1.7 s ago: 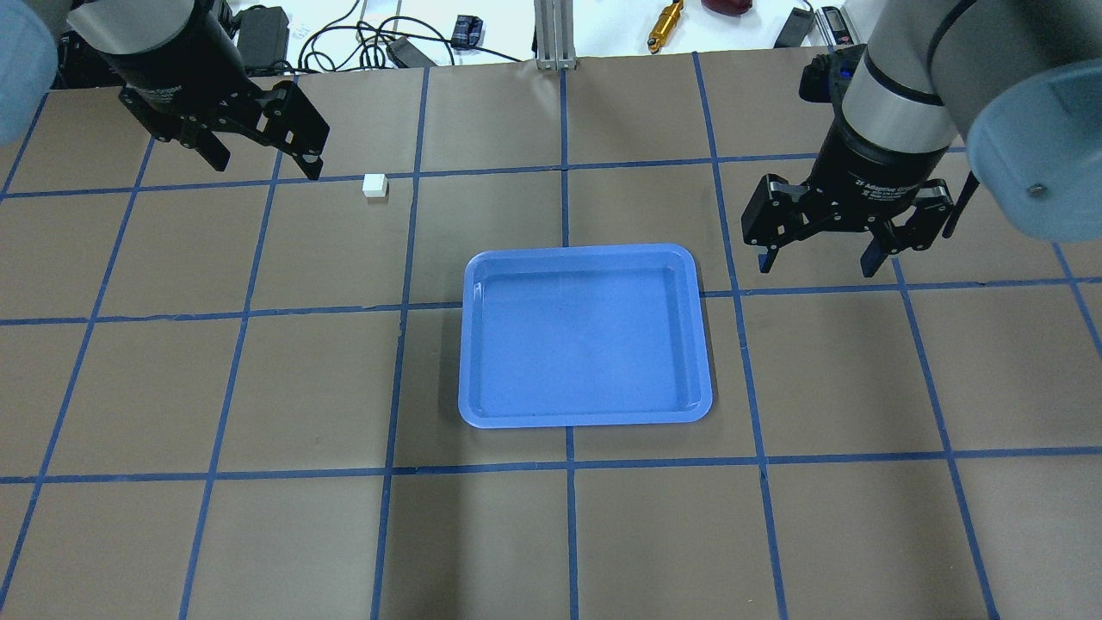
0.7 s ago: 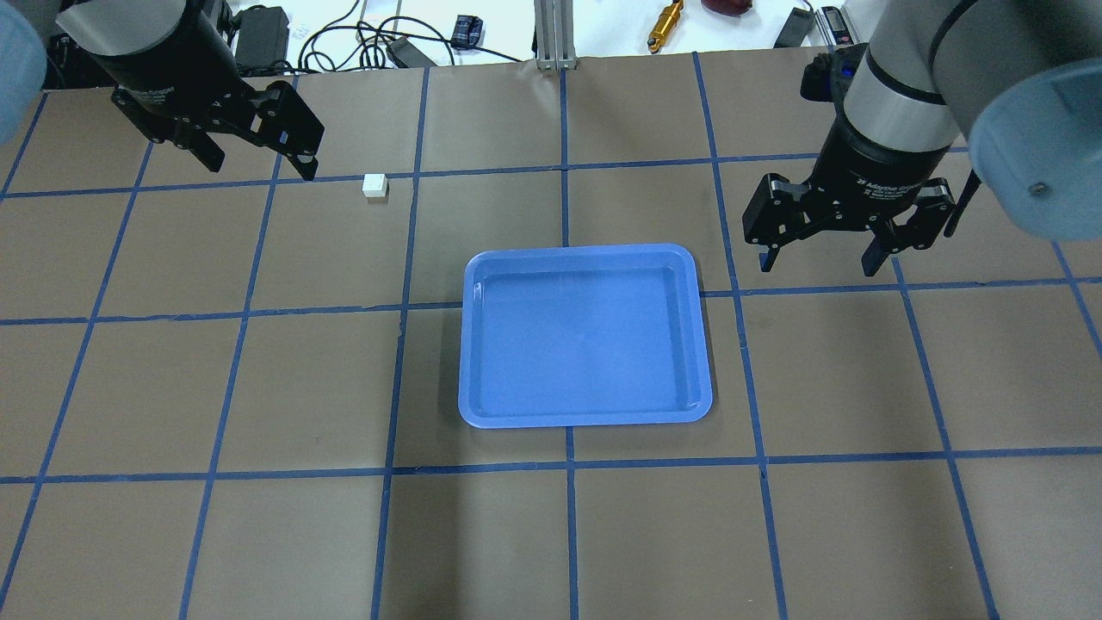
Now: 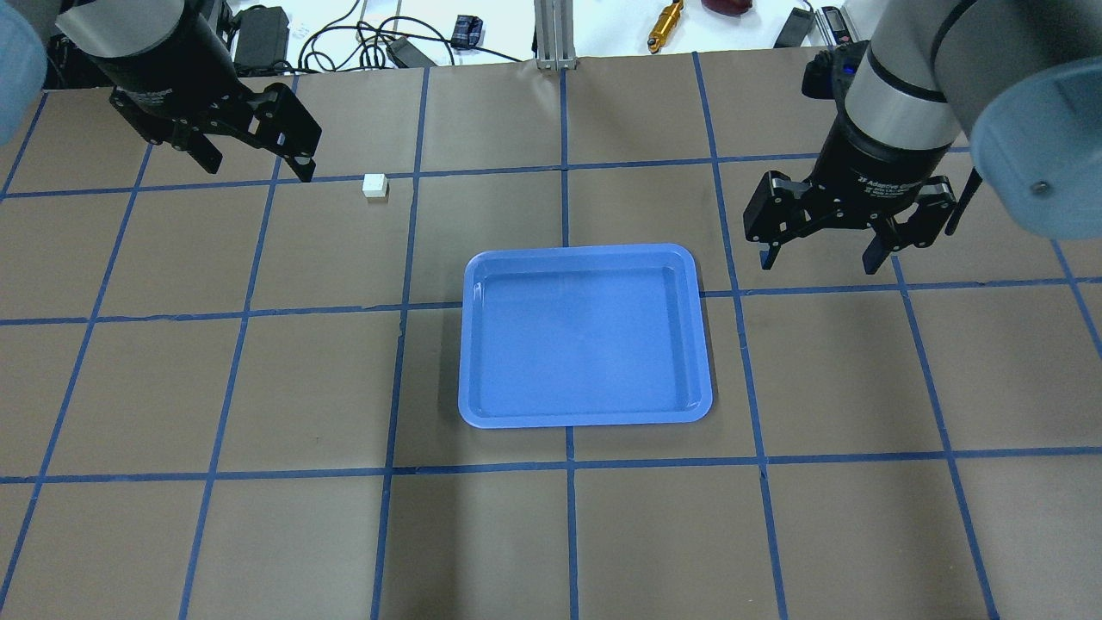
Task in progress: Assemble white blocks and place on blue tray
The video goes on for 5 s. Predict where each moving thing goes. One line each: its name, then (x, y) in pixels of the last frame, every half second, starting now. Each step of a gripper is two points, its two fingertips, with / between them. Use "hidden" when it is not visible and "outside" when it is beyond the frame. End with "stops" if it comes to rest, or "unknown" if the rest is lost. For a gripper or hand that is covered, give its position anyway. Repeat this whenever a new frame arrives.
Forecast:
robot's left gripper: (223, 167)/(307, 175) (206, 162)/(287, 174) (216, 152)/(279, 177) (291, 148)/(321, 188) (322, 136)/(332, 182) (340, 142)/(344, 188) (360, 151)/(357, 197) (366, 159)/(360, 204) (370, 165)/(364, 208) stops
robot's right gripper: (767, 263)/(861, 268) (770, 256)/(864, 261) (767, 256)/(861, 261) (769, 248)/(862, 253) (773, 234)/(864, 240) (824, 215)/(904, 212) (872, 198)/(930, 171) (896, 187)/(928, 150) (900, 184)/(917, 143) (904, 189)/(914, 147) (904, 184)/(909, 139)

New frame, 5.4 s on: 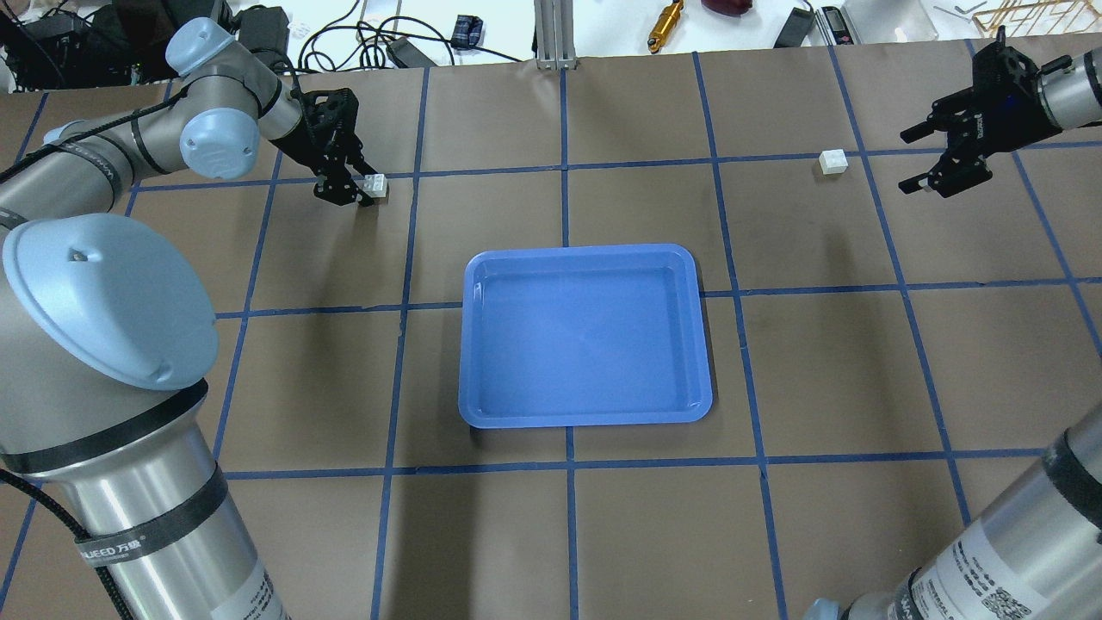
white block: (375, 186) (375, 182) (375, 176) (395, 199) (437, 226) (488, 270) (520, 302) (545, 325) (551, 346) stops
white block: (833, 162) (833, 162) (833, 162) (833, 162) (833, 162) (833, 162) (833, 162) (831, 161) (833, 157) (799, 153) (747, 172)
robot's left gripper: (375, 175)/(371, 205) (373, 179)/(371, 196) (376, 170)/(373, 188) (395, 192)/(391, 212) (437, 219)/(432, 240) (491, 264)/(488, 286) (524, 300)/(523, 322) (545, 314)/(543, 336) (551, 337)/(548, 359) (552, 340)/(549, 363) (555, 332)/(553, 354)
robot's right gripper: (901, 185)/(903, 139) (884, 173)/(884, 125) (868, 175)/(867, 130) (857, 175)/(855, 131) (843, 181)/(841, 140) (841, 180)/(839, 141) (840, 178)/(839, 144) (836, 169)/(836, 153) (841, 168)/(840, 152) (808, 160)/(807, 143) (756, 184)/(754, 166)

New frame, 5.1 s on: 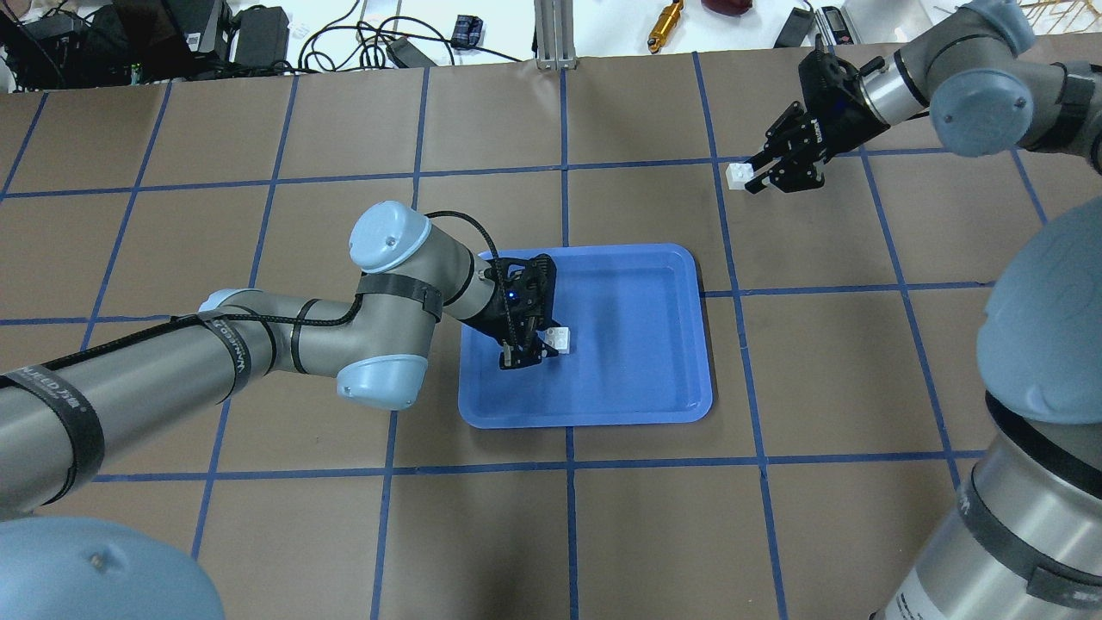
white block: (740, 176) (696, 223) (660, 269) (637, 304) (620, 326) (604, 341) (595, 348) (594, 351) stops
robot's left gripper: (556, 331)/(554, 353) (560, 332)/(558, 353) (563, 336)/(561, 358) (563, 331)/(560, 364) (558, 315)/(554, 372) (542, 313)/(539, 360) (541, 334)/(541, 341) (542, 336)/(542, 342) stops
robot's right gripper: (748, 188)/(746, 171) (701, 236)/(698, 217) (664, 282)/(663, 262) (642, 316)/(643, 296) (623, 344)/(625, 323) (610, 357)/(612, 335) (599, 362)/(601, 340) stops

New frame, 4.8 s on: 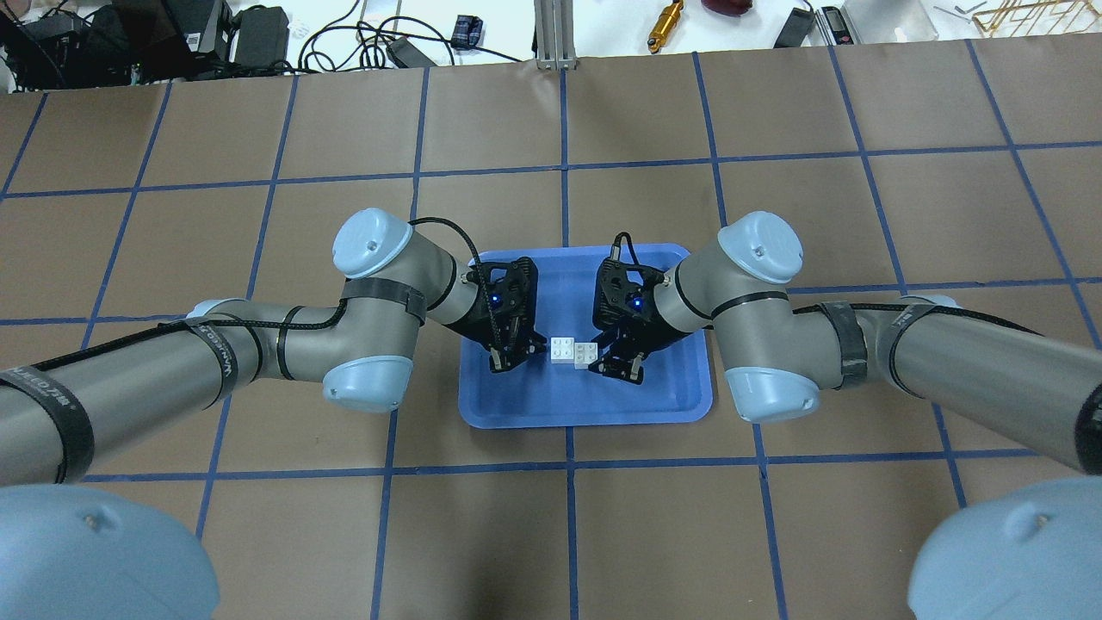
robot's left gripper: (543, 344)/(542, 350) (543, 344)/(543, 350) (543, 339)/(543, 352) (543, 335)/(542, 354) (547, 337)/(547, 353) (551, 339)/(550, 353) (550, 332)/(550, 345) (544, 310)/(544, 326) (531, 265)/(535, 303) (478, 231)/(491, 287) (371, 213)/(403, 268)
robot's right gripper: (594, 368)/(596, 347) (593, 362)/(596, 341) (593, 367)/(600, 330) (593, 361)/(604, 315) (593, 350)/(612, 303) (601, 329)/(633, 286) (609, 296)/(655, 261) (634, 263)/(699, 248) (705, 246)/(786, 245) (767, 277)/(861, 279) (796, 277)/(897, 285)

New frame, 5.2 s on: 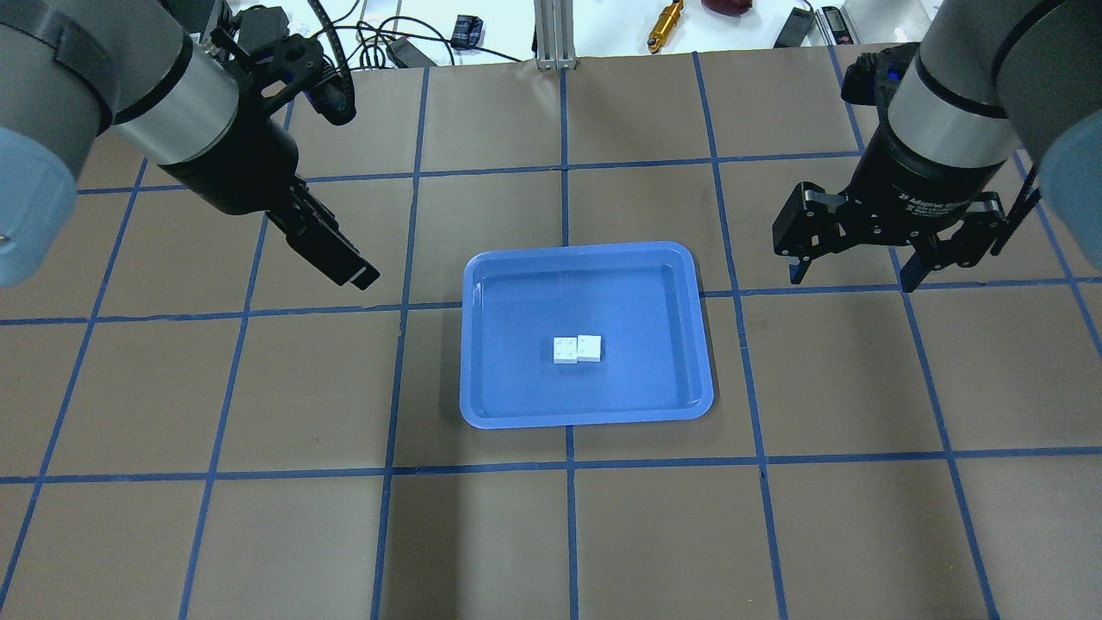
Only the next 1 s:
robot's left gripper: (332, 225)/(372, 277) (248, 245)/(323, 274) (234, 228)/(321, 238)

